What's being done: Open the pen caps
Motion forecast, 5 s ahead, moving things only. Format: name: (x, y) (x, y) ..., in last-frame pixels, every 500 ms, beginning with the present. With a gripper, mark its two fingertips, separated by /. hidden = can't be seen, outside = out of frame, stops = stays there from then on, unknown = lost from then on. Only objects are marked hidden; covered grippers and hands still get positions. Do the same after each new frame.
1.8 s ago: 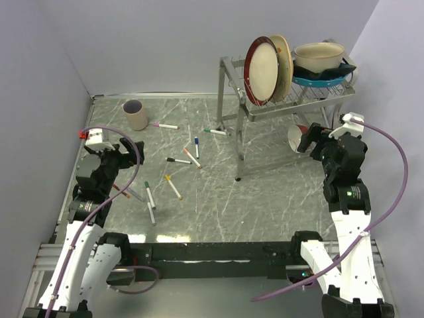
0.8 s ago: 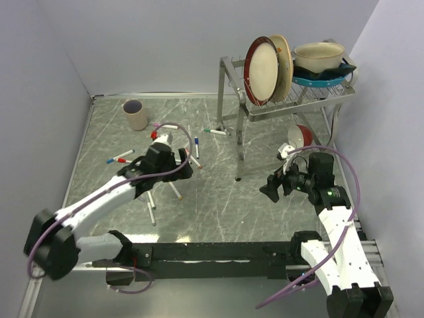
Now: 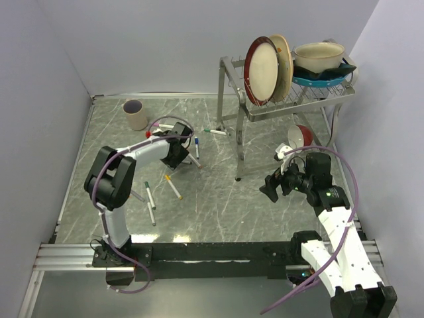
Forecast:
white pen with black tip: (181, 161) (181, 163) (179, 166) (182, 167) (199, 170) (199, 167) (198, 166) (198, 167) (200, 175) (201, 180) (201, 180)
black pen cap: hidden hidden hidden hidden (197, 156) (194, 154) (191, 153) (189, 155) (191, 163) (192, 168) (192, 168)
robot's left gripper: (175, 167)/(182, 159) (176, 167)/(181, 161) (176, 167)/(179, 164) (178, 162)/(178, 162) (198, 168)/(198, 168) (195, 165)/(195, 165) (196, 165)/(196, 165) (190, 166)/(195, 166) (189, 164)/(195, 164) (191, 164)/(196, 164) (194, 164)/(195, 164)
robot's right gripper: (260, 188)/(274, 173) (260, 188)/(274, 172) (260, 188)/(274, 173) (257, 195)/(268, 176) (244, 213)/(245, 190) (204, 192)/(211, 176) (194, 180)/(199, 173) (196, 178)/(196, 178) (198, 186)/(198, 186) stops

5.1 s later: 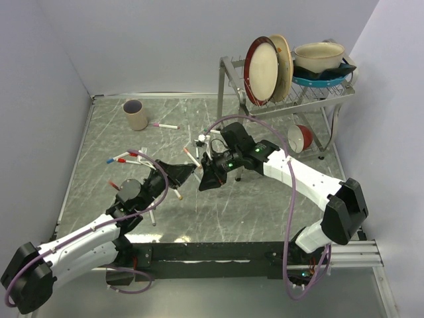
white pen with black tip: (201, 180) (199, 180) (214, 189) (237, 198) (252, 199) stops
black pen cap: (192, 168) (190, 169) (175, 160) (163, 159) (161, 170) (157, 162) (156, 162) hidden (185, 189) stops
robot's left gripper: (194, 164)/(195, 164) (194, 164)/(194, 164) (160, 139)/(161, 139) (163, 160)/(163, 159) (161, 168)/(162, 168) (156, 160)/(157, 159) (157, 162)/(158, 161) (190, 176)/(192, 176) (182, 188)/(188, 188) (175, 181)/(191, 180) (162, 181)/(177, 172)
robot's right gripper: (199, 189)/(199, 188) (192, 179)/(192, 179) (203, 200)/(203, 200) (233, 196)/(233, 196) (249, 197)/(249, 196) (248, 203)/(250, 198) (245, 201)/(248, 193) (242, 199)/(245, 188) stops

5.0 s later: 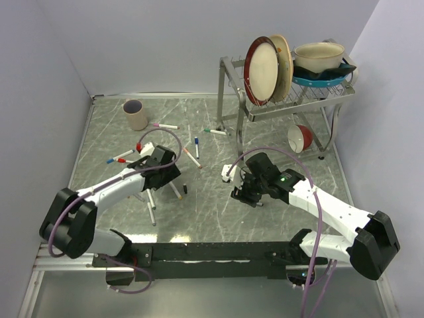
white pen with yellow tip: (175, 189) (175, 189) (175, 188) (170, 185) (185, 182) (191, 178) (192, 179) (193, 183) (194, 187) (202, 207) hidden
robot's left gripper: (162, 182)/(176, 173) (167, 182)/(173, 178) (167, 180)/(169, 179) (160, 171)/(162, 170) (180, 166)/(181, 165) (186, 164)/(187, 163) (182, 164)/(188, 160) (187, 165)/(190, 163) (179, 160)/(179, 160) (147, 143)/(148, 142) (170, 178)/(171, 177)
robot's right gripper: (241, 201)/(244, 188) (241, 201)/(244, 188) (241, 202)/(244, 188) (236, 207)/(238, 192) (193, 184)/(198, 172) (184, 181)/(188, 179) (185, 186)/(186, 185) (185, 189)/(186, 189) (187, 195)/(187, 194) (208, 215)/(208, 214) (244, 209)/(245, 207)

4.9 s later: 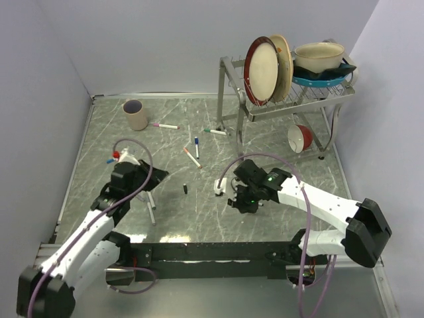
white pen with green tip: (151, 197) (151, 197) (151, 197) (151, 197) (151, 197) (151, 197) (152, 197) (157, 194) (162, 191) (180, 190) (185, 190)
robot's left gripper: (166, 173)/(167, 173) (175, 191)/(176, 190) (176, 192)/(177, 192) (174, 192)/(181, 190) (169, 187)/(185, 182) (144, 184)/(160, 174) (142, 191)/(154, 183) (148, 186)/(150, 185) (156, 178)/(156, 178) (173, 177)/(173, 177) (180, 173)/(180, 173)
robot's right gripper: (241, 211)/(241, 209) (248, 209)/(248, 207) (248, 210)/(249, 206) (248, 211)/(250, 205) (247, 212)/(249, 204) (244, 210)/(246, 200) (243, 209)/(245, 198) (243, 209)/(245, 198) (240, 212)/(241, 201) (203, 192)/(204, 175) (178, 192)/(186, 185)

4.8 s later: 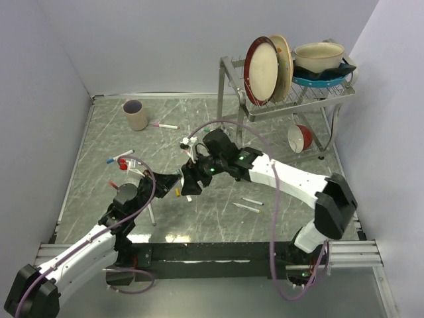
white pen with green tip: (185, 188) (184, 192) (182, 196) (183, 196) (185, 194) (194, 197) (208, 201) (214, 201) (213, 196) (212, 198) (211, 202)
green pen cap: (180, 174) (177, 176) (174, 179) (174, 181) (172, 186) (178, 192) (192, 196) (200, 194) (200, 187) (185, 181) (166, 175)
robot's left gripper: (179, 175)/(179, 175) (179, 173)/(180, 173) (177, 175)/(179, 173) (180, 175)/(181, 174) (168, 171)/(170, 170) (153, 169)/(153, 169) (164, 183)/(171, 175) (186, 183)/(190, 179) (199, 184)/(201, 182) (200, 180)/(200, 180) (160, 167)/(161, 167)
robot's right gripper: (182, 193)/(188, 182) (182, 188)/(183, 187) (179, 197)/(179, 197) (180, 198)/(181, 198) (179, 194)/(179, 192) (208, 217)/(208, 216) (214, 218)/(214, 217) (211, 199)/(211, 198) (209, 194)/(209, 194) (208, 193)/(208, 192) (205, 200)/(206, 199)

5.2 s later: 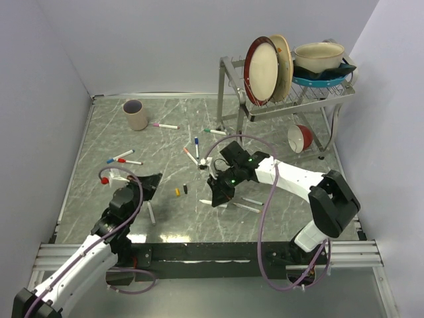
white pen with green tip: (213, 203) (231, 199) (246, 195) (249, 195) (252, 195) stops
green pen cap: (160, 176) hidden (176, 194) stops
white pen with peach cap: (192, 158) (192, 158) (192, 158) (192, 158) (192, 158) (192, 158) (192, 158) (192, 158) (190, 160) (186, 167) (188, 174)
robot's left gripper: (160, 175)/(160, 174) (166, 196)/(166, 196) (176, 194)/(179, 192) (171, 196)/(182, 188) (167, 196)/(182, 187) (168, 185)/(185, 176) (181, 149)/(187, 145) (181, 155)/(187, 152) (181, 155)/(187, 152) (179, 158)/(181, 157) (183, 164)/(183, 164)
robot's right gripper: (213, 205)/(213, 204) (240, 199)/(241, 197) (246, 196)/(246, 195) (249, 196)/(250, 195) (251, 201)/(252, 199) (251, 204)/(253, 199) (249, 198)/(252, 190) (248, 196)/(252, 188) (247, 197)/(250, 189) (246, 198)/(249, 190) (236, 201)/(238, 189)

